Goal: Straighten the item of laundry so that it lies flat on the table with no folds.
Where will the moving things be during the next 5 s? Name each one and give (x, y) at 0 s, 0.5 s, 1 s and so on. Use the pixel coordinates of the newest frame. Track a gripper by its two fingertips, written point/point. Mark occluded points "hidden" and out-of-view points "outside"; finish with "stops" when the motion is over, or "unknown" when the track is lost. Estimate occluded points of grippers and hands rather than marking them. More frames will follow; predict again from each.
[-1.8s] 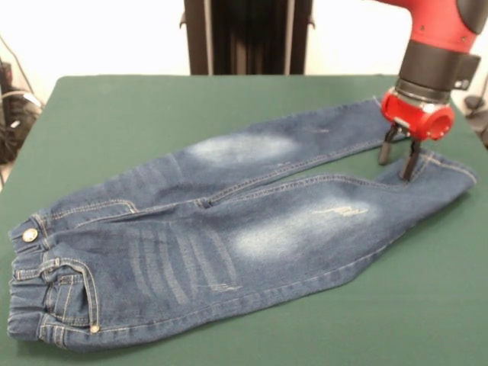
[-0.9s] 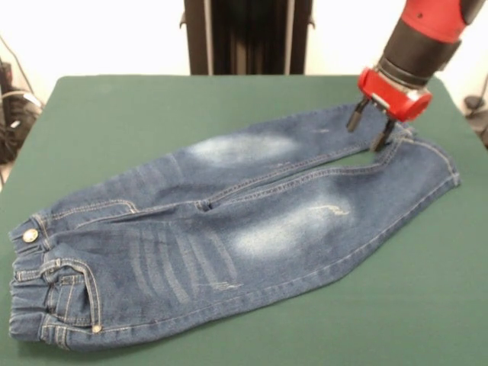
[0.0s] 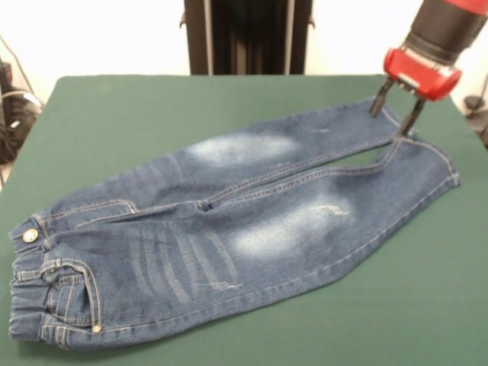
gripper: (396, 132)/(376, 117) (436, 125)/(411, 111) (456, 172)/(428, 159) (444, 210)/(417, 197) (445, 211)/(418, 198) (446, 211)/(418, 198) (445, 211)/(418, 198) (445, 211)/(418, 198) (446, 212)/(419, 199) (450, 215)/(424, 201) outside/(461, 222)

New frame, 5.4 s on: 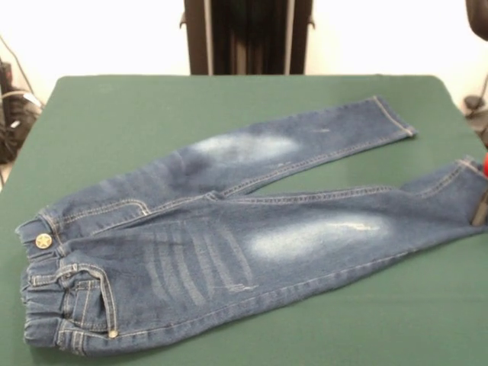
blue denim jeans: (243, 229) (250, 230) (256, 230) (258, 229) (258, 228) (260, 227) stops
gripper: outside/(481, 231) outside outside outside/(475, 198) outside/(468, 193) outside/(479, 183) outside outside outside outside outside

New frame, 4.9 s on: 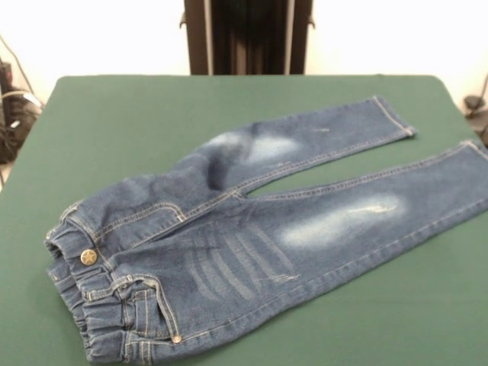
gripper: outside (453, 59)/(421, 51) (412, 94)/(383, 85) (384, 128)/(359, 118) (351, 146)/(329, 136) (343, 150)/(322, 141) (343, 150)/(323, 141) (355, 150)/(335, 140) (366, 151)/(346, 141) stops

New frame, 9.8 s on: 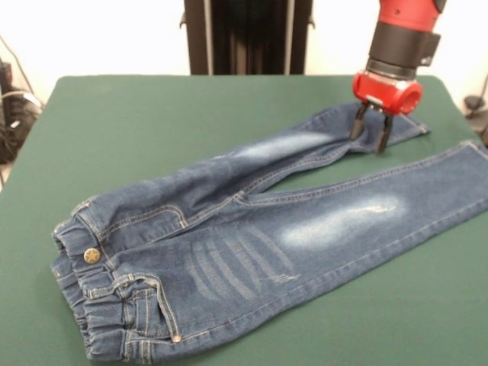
gripper: (372, 150)/(355, 140) (374, 147)/(355, 139) (375, 145)/(354, 139) (373, 143)/(353, 137) (356, 137)/(335, 133) (324, 132)/(304, 127) (319, 128)/(300, 122) (353, 105)/(333, 98) (393, 87)/(373, 81) stops

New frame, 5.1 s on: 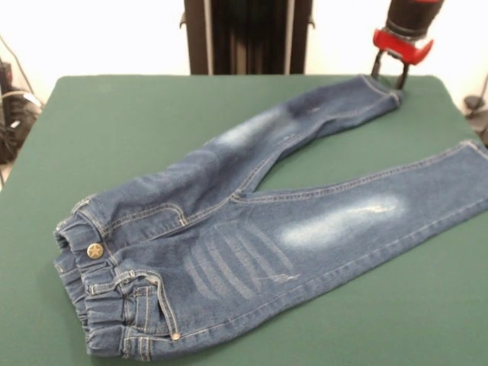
gripper: (393, 90)/(376, 80) (394, 92)/(377, 81) (423, 85)/(404, 74) (471, 48)/(447, 38) (476, 50)/(451, 40) (447, 94)/(423, 84) (413, 129)/(393, 118) (396, 132)/(377, 121) (381, 115)/(364, 105) (380, 92)/(363, 83) (381, 85)/(363, 76)

